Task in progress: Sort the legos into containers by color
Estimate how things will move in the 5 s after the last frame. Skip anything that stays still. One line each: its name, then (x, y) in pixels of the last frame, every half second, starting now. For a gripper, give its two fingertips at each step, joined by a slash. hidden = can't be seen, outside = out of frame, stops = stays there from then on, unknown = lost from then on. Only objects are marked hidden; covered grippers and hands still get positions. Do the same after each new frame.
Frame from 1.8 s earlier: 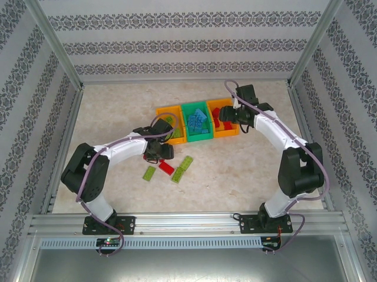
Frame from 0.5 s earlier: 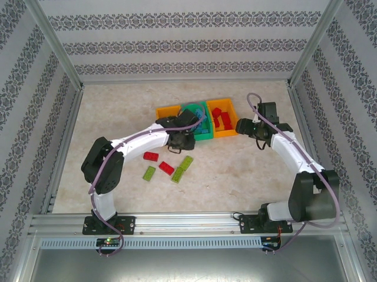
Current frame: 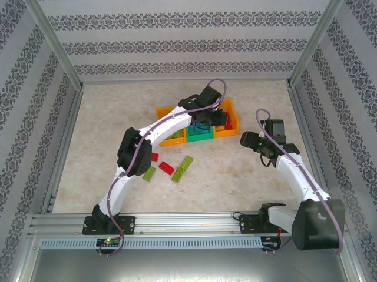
green lego brick: (186, 163) (186, 163) (186, 163) (186, 163) (186, 163) (186, 163) (179, 145) (169, 122) hidden (169, 122) (169, 122)
red lego brick: (167, 168) (167, 168) (167, 168) (167, 168) (167, 168) (167, 168) (167, 168) (167, 168) (167, 168) (167, 167) (168, 160)
robot's left gripper: (219, 121)/(223, 121) (219, 115)/(230, 113) (209, 116)/(228, 114) (173, 123)/(194, 124) (181, 153)/(197, 162) (184, 160)/(192, 166) (177, 142)/(182, 144) (164, 121)/(176, 122) (147, 124)/(168, 123) (120, 154)/(141, 148) (114, 159)/(134, 150)
robot's right gripper: (244, 139)/(257, 144) (243, 142)/(255, 147) (229, 143)/(242, 146) (203, 151)/(218, 153) (234, 145)/(250, 154) (238, 150)/(253, 159) (232, 153)/(248, 161) (218, 153)/(235, 158) (189, 161)/(206, 160) (164, 162)/(177, 154) (161, 174)/(170, 164)

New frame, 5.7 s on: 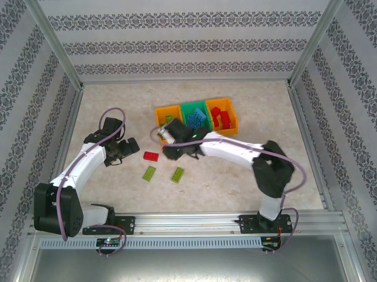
red lego brick: (225, 118) (225, 118) (225, 118) (225, 118) (225, 118) (225, 119) (224, 119) (216, 123) (213, 125) stops
green lego brick: (169, 122) (169, 122) (169, 122) (169, 122) (169, 122) (169, 122) (168, 122) (159, 125) (155, 127) (154, 127) hidden
red lego brick: (168, 151) hidden hidden hidden (219, 116) (220, 114) (219, 114) (210, 118) (206, 121) stops
red lego brick: (151, 156) (151, 156) (151, 156) (151, 156) (151, 156) (150, 158) (149, 159) (146, 158) (147, 147) (190, 118) (205, 121)
orange bin with green bricks: (170, 125) (170, 125) (170, 125) (170, 125) (170, 125) (170, 125) (169, 125) (160, 127) (154, 130) stops
green bin with blue bricks: (196, 121) (196, 121) (196, 121) (196, 121) (196, 121) (196, 121) (195, 121) (186, 124) (181, 127) stops
orange bin with red bricks: (222, 118) (222, 118) (222, 118) (222, 118) (222, 118) (222, 118) (221, 118) (212, 122) (208, 125) stops
robot's left gripper: (114, 159)/(134, 149) (117, 159)/(136, 150) (123, 161)/(141, 151) (136, 163)/(149, 149) (145, 164)/(157, 151) (146, 164)/(154, 155) (146, 163)/(151, 158) (144, 161)/(149, 157) (142, 153)/(147, 149) (190, 112)/(195, 110) (203, 118)/(212, 116)
robot's right gripper: (168, 152)/(172, 149) (219, 112)/(224, 112) (213, 111)/(229, 112) (215, 114)/(233, 116) (217, 120)/(235, 122) (229, 117)/(246, 121) (228, 121)/(237, 123) (223, 127)/(226, 127) (213, 130)/(227, 132) (220, 133)/(238, 137) (226, 144)/(245, 147)

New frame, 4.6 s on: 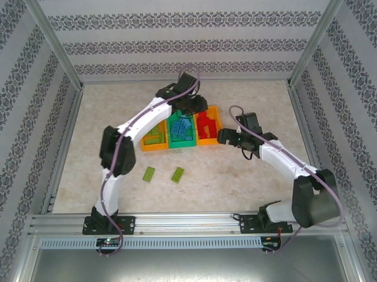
red lego brick: (201, 112) (205, 123) (206, 127) stops
green lego brick: (177, 175) (177, 175) (177, 175) (176, 172) (174, 165) (171, 159) hidden (156, 133) stops
robot's left gripper: (198, 110)/(204, 108) (202, 118)/(213, 116) (179, 122)/(200, 120) (165, 167)/(184, 176) (172, 172)/(182, 178) (169, 156)/(175, 158) (151, 131)/(157, 131) (147, 126)/(162, 125) (137, 139)/(158, 140) (134, 170)/(153, 173) (145, 174)/(156, 176)
robot's right gripper: (221, 136)/(240, 140) (224, 144)/(243, 147) (214, 150)/(233, 150) (227, 147)/(246, 151) (230, 150)/(249, 154) (230, 150)/(249, 155) (229, 151)/(247, 156) stops

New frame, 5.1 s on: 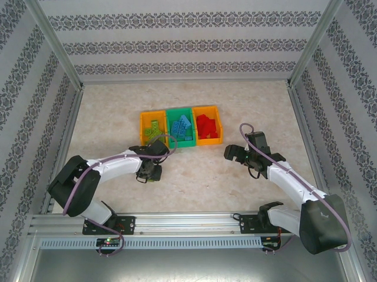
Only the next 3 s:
green lego brick: (151, 175) hidden hidden (153, 135) stops
robot's left gripper: (148, 174)/(156, 176) (150, 155)/(156, 156) (148, 126)/(154, 126) (141, 125)/(162, 123) (116, 134)/(139, 133) (109, 136)/(131, 138) (111, 135)/(131, 135)
robot's right gripper: (228, 152)/(247, 158) (228, 152)/(247, 158) (228, 152)/(246, 158) (229, 152)/(247, 156) (245, 133)/(266, 135) (248, 130)/(268, 132) (247, 127)/(267, 129)

